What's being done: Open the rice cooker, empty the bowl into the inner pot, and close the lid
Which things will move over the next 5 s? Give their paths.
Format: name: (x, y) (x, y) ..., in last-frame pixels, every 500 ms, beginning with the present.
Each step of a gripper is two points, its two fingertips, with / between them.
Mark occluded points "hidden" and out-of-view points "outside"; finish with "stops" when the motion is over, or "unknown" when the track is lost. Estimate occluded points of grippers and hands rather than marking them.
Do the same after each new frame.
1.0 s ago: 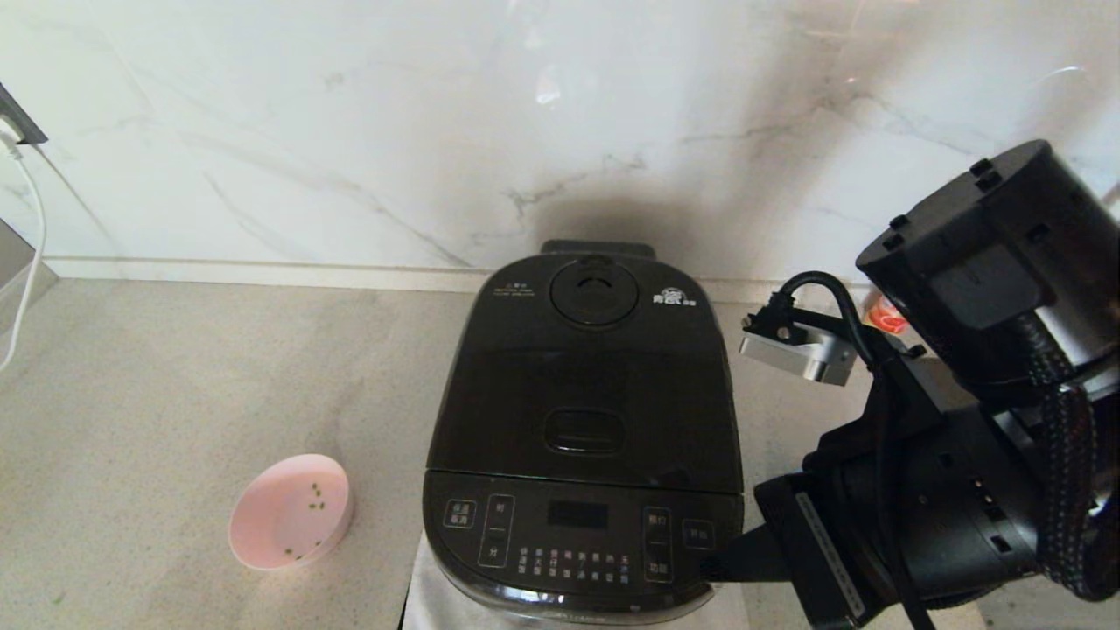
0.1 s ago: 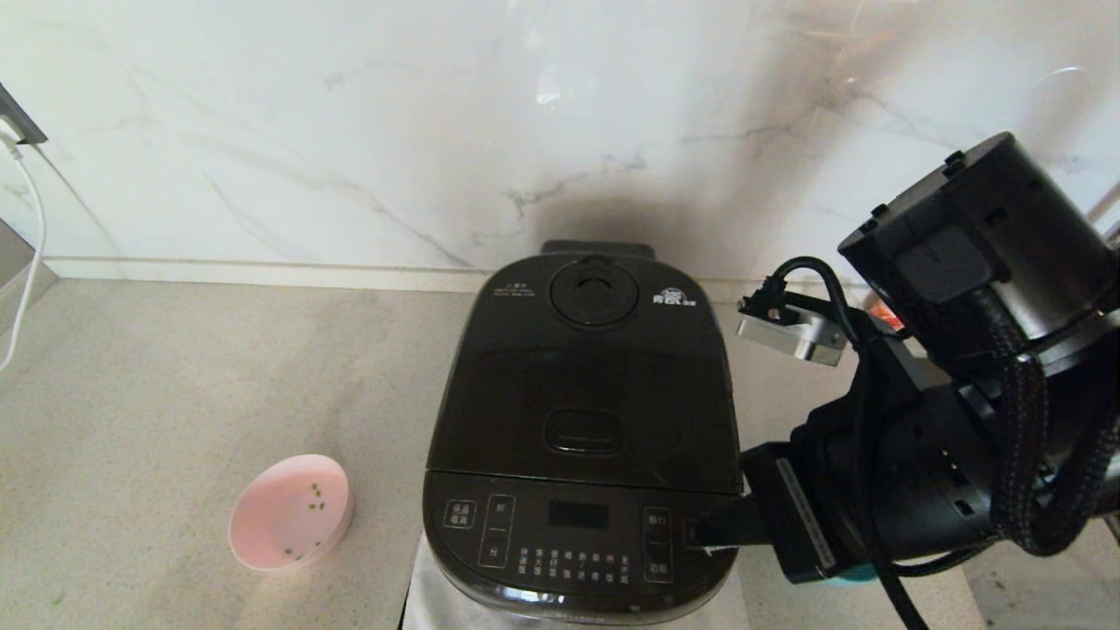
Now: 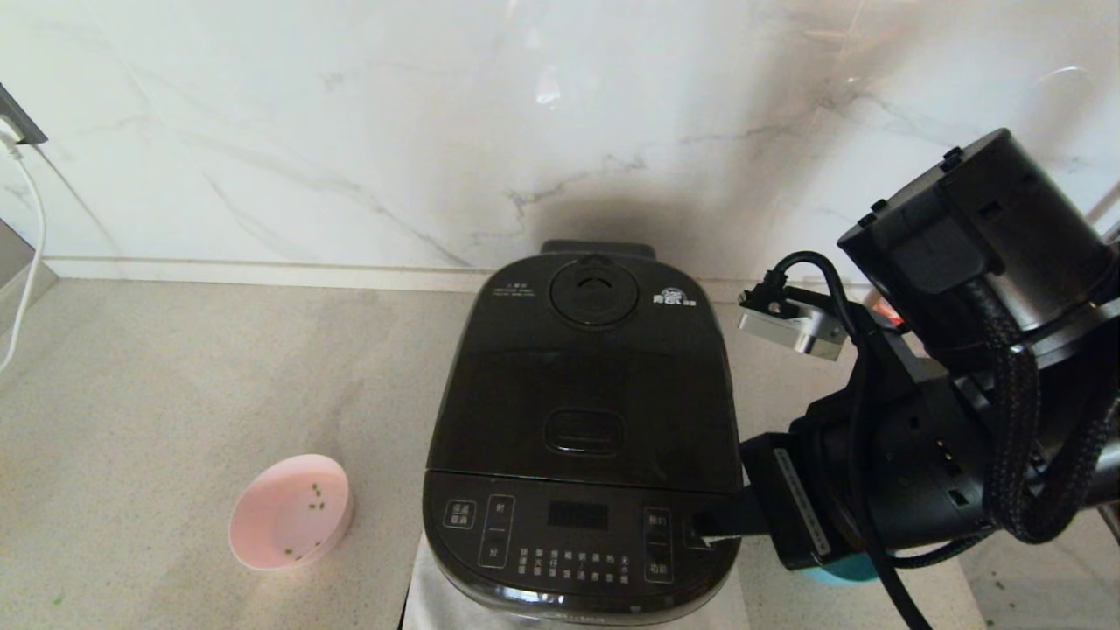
robot's right gripper: (685, 467)/(687, 467) (676, 455)/(678, 455) (675, 455)/(677, 455) (674, 471)/(676, 471) (678, 485)/(679, 485) (671, 486)/(673, 486) (672, 488)/(674, 487) (664, 487)/(665, 487) (668, 495)/(670, 495) (678, 477)/(680, 477) (732, 376)/(734, 377)

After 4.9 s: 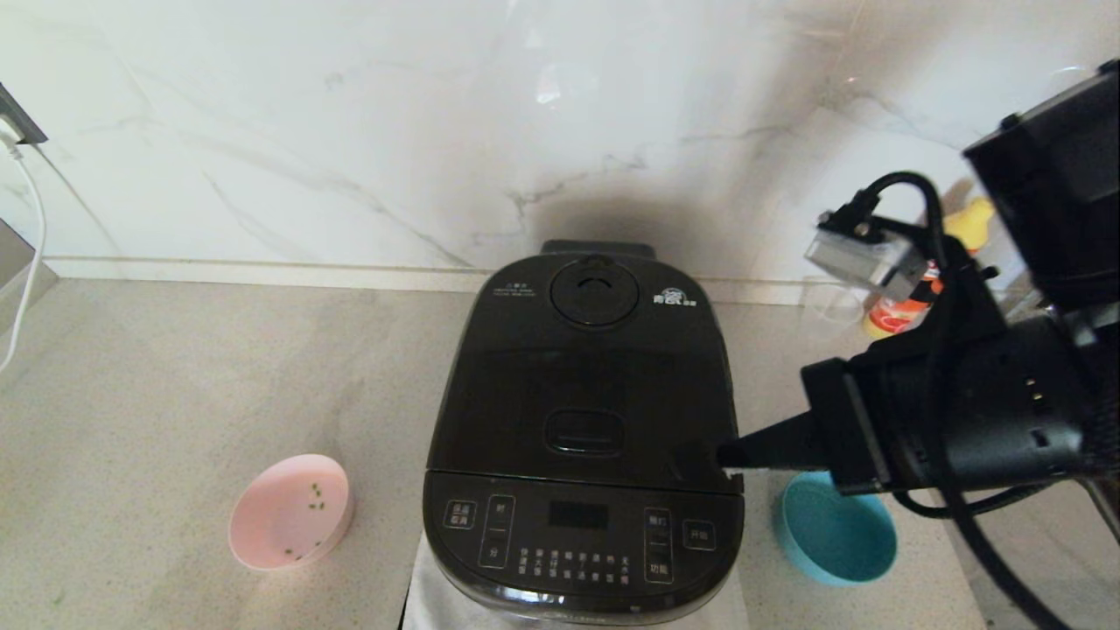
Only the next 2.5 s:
robot's right gripper: (717, 398)/(719, 398) (939, 250)/(942, 251) outside outside outside outside

